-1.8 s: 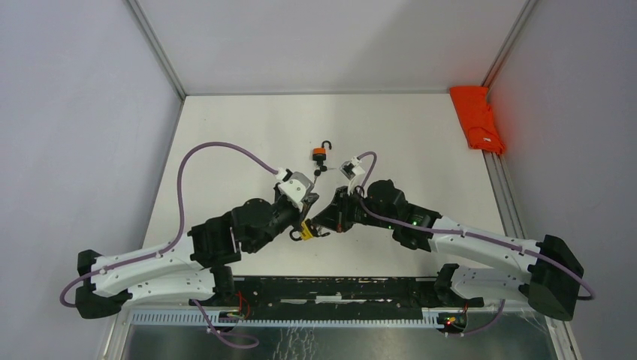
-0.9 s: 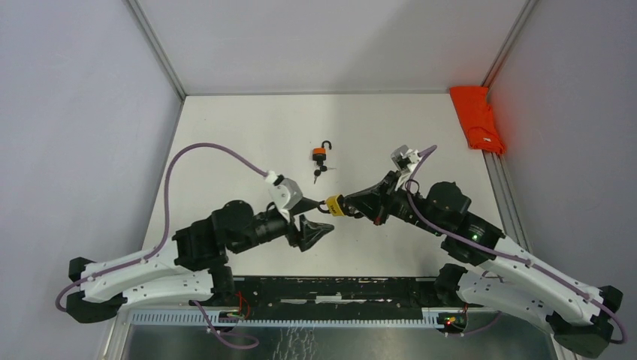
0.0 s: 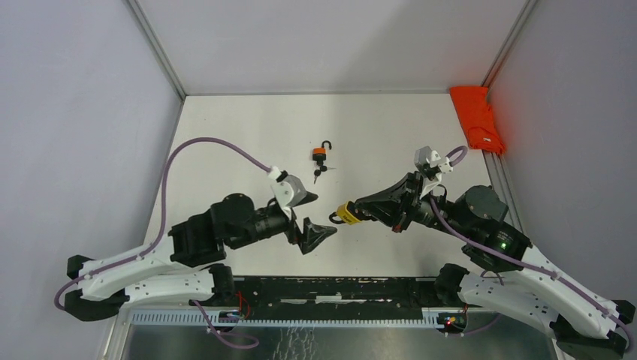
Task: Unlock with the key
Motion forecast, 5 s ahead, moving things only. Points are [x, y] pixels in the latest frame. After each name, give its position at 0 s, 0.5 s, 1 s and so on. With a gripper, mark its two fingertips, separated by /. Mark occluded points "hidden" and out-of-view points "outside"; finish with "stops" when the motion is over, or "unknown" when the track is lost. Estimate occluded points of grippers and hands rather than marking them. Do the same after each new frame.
yellow padlock: [344, 214] [343, 215] [341, 217] [339, 214] hidden hidden [346, 201] [345, 207] [347, 209] [351, 212] [353, 207]
black-headed keys: [360, 210] [358, 211] [356, 213] [353, 207] hidden [347, 171] [359, 183] [361, 191] [364, 193] [366, 197] [367, 197]
robot's left gripper: [319, 198]/[337, 226] [321, 200]/[337, 230] [339, 217]/[344, 228] [338, 217]/[338, 217] [312, 197]/[313, 198] [314, 192]/[314, 192] [338, 204]/[338, 205] [342, 219]/[342, 220] [348, 227]/[348, 228] [354, 231]/[355, 232] [353, 227]/[353, 228]
robot's right gripper: [355, 201]/[355, 201] [352, 204]/[352, 204] [349, 207]/[349, 207] [348, 194]/[348, 194] [339, 199]/[339, 199] [345, 217]/[346, 217] [355, 201]/[360, 195] [355, 208]/[361, 196] [351, 203]/[356, 196] [354, 195]/[355, 193] [355, 197]/[357, 195]

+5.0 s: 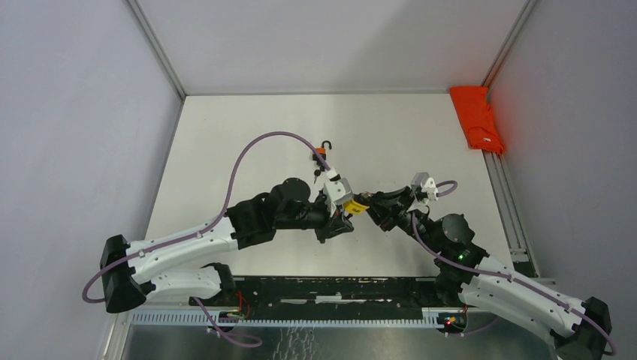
yellow padlock: [353, 207] [354, 200] [361, 206] [365, 217] hidden hidden [367, 216] stops
robot's left gripper: [353, 226]/[353, 227] [355, 218]/[356, 219] [363, 224]/[363, 225] [366, 246]/[366, 247] [371, 237]/[372, 237] [370, 238]/[376, 242] [336, 235]/[344, 240] [323, 216]/[333, 221] [312, 205]/[324, 208] stops
robot's right gripper: [355, 198]/[357, 196] [351, 202]/[353, 200] [356, 208]/[358, 206] [364, 225]/[365, 224] [366, 216]/[367, 215] [366, 208]/[367, 207] [360, 198]/[363, 196] [365, 210]/[371, 206] [367, 224]/[373, 220] [369, 227]/[369, 227] [359, 234]/[359, 234]

